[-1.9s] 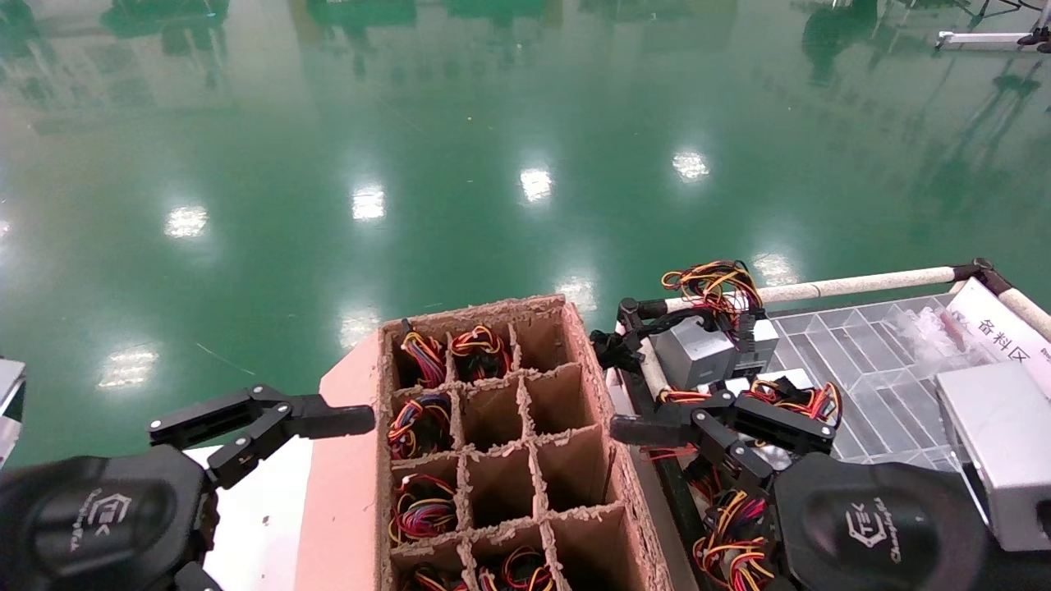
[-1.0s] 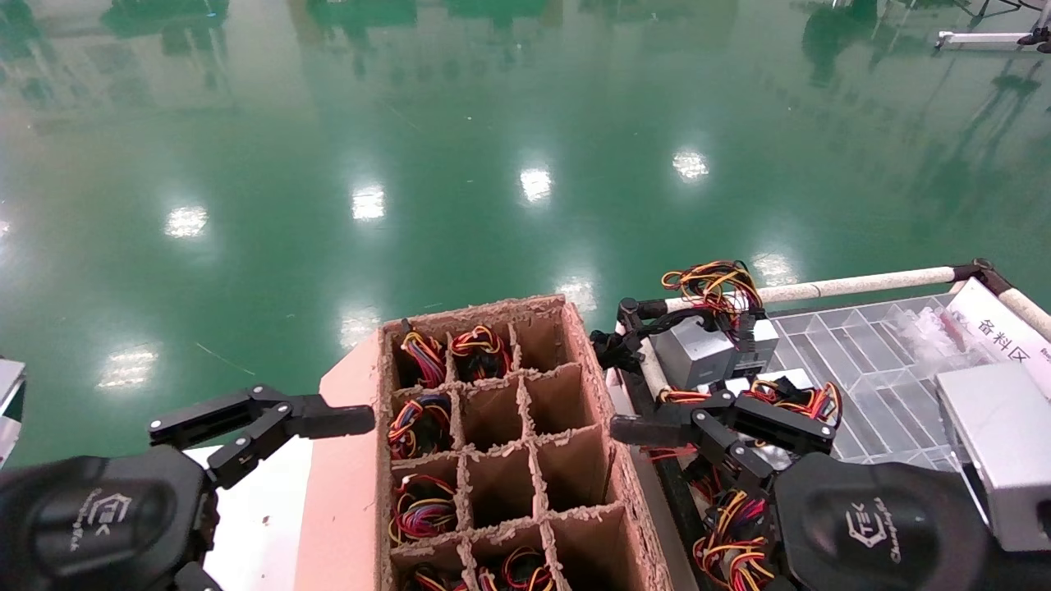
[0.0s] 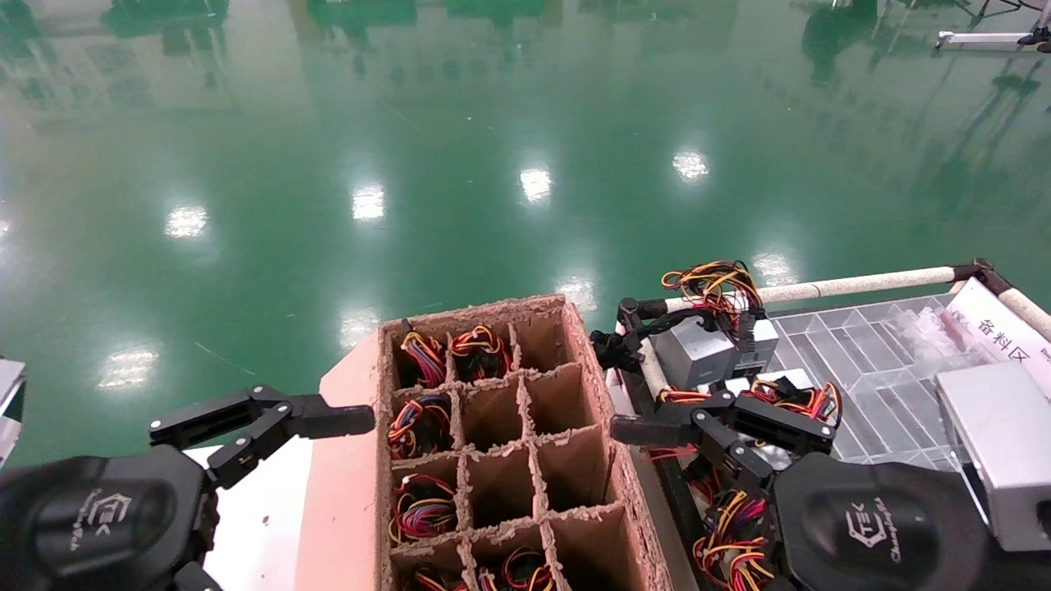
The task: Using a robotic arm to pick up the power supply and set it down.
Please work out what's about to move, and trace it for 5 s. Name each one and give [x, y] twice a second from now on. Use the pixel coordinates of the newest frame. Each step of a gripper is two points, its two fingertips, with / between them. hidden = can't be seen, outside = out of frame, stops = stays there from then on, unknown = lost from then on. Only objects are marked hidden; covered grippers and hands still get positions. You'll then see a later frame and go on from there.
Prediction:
robot's left gripper: outside/[370, 417] outside/[370, 417] outside/[370, 417] outside/[370, 417] outside/[372, 419] [384, 569]/[385, 435] [400, 524]/[399, 466] [403, 500]/[402, 487] [403, 498]/[403, 489] [403, 501]/[402, 486] [398, 530]/[398, 461]
robot's right gripper: outside/[621, 468] outside/[621, 468] outside/[621, 468] outside/[621, 468] outside/[622, 468] [592, 512]/[606, 412] [534, 424]/[544, 352] [513, 370]/[526, 308] [488, 365]/[504, 304] [478, 376]/[494, 318] [478, 373]/[490, 331]

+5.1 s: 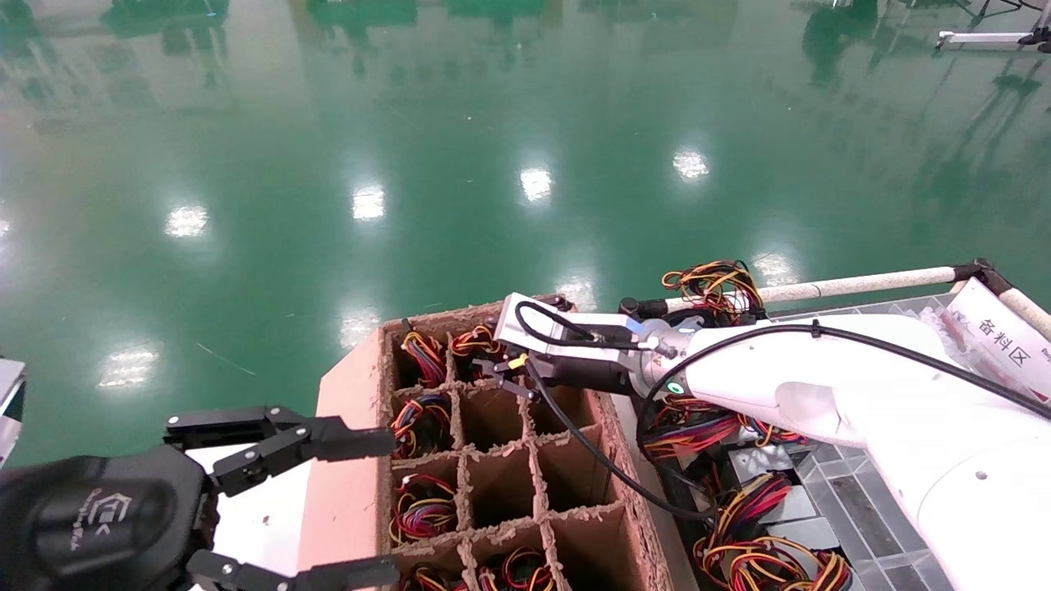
grey power supply with coloured cables: [484, 368] [484, 368] [484, 368] [484, 368] [484, 368] [484, 368] [483, 370] [488, 348] [494, 318] [550, 238] [700, 193]
robot's left gripper: [397, 537]/[395, 455] [379, 581]/[380, 428] outside/[371, 418] stops
robot's right gripper: [478, 372]/[489, 335] [476, 369]/[480, 356] [484, 354]/[485, 351] [482, 357]/[483, 346] [483, 364]/[485, 333] [486, 366]/[488, 338] [485, 358]/[486, 347] [485, 327]/[485, 324] [495, 251]/[496, 248] [553, 134]/[555, 131] [734, 54]/[737, 50]

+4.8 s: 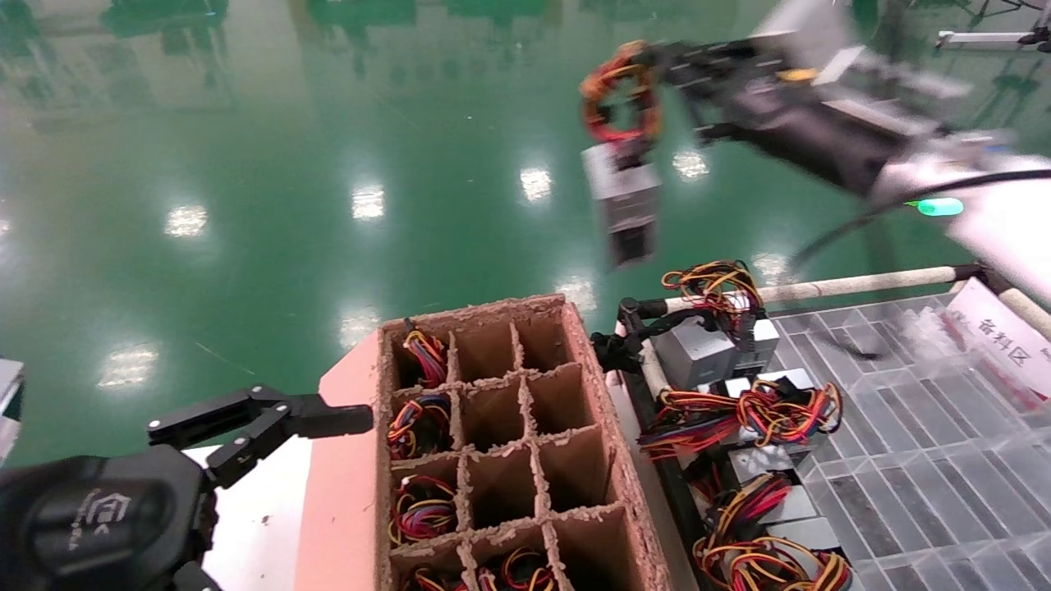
grey power supply with coloured cables: [622, 166] [817, 234] [859, 233] [970, 353] [933, 363] [923, 412] [902, 424] [870, 429] [851, 440] [841, 446] [853, 457]
robot's right gripper: [646, 72]/[649, 68] [851, 74]/[855, 69] [975, 124]/[980, 120] outside outside [1023, 323]/[1027, 319] [977, 338]/[980, 335] [931, 341]/[933, 338] [914, 357]/[916, 354] [908, 373]/[910, 370] [960, 411]/[962, 409]

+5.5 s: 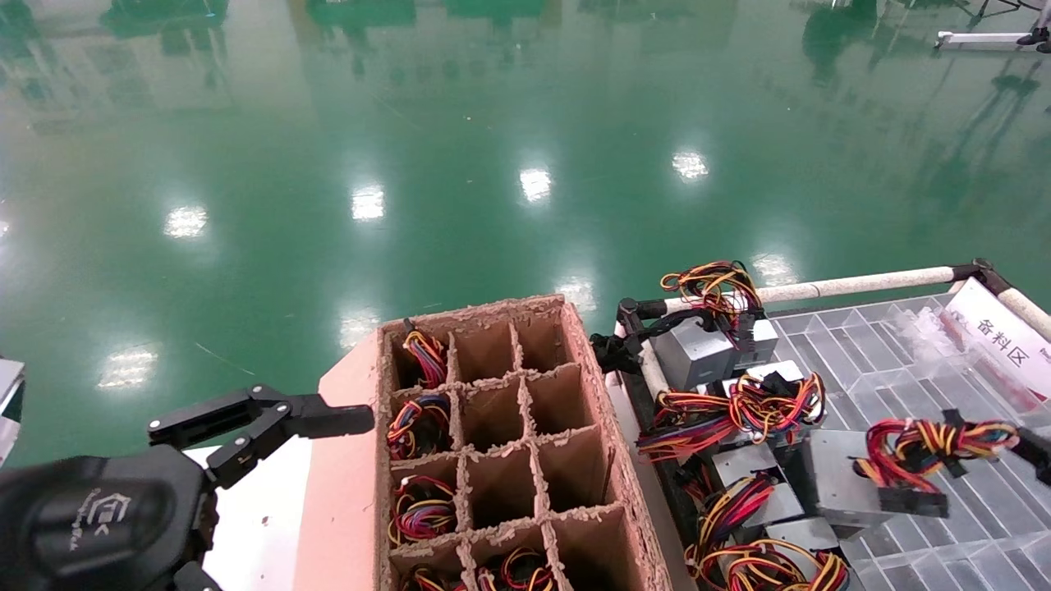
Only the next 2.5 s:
grey power supply with coloured cables: [879, 471] [883, 487] [862, 487] [854, 483] [844, 487] [833, 491]
robot's right gripper: [1011, 447]/[1014, 445] [997, 465]/[1000, 462] [952, 449]/[955, 447] [943, 444]/[949, 439] [940, 454]/[962, 436] [940, 467]/[981, 431]

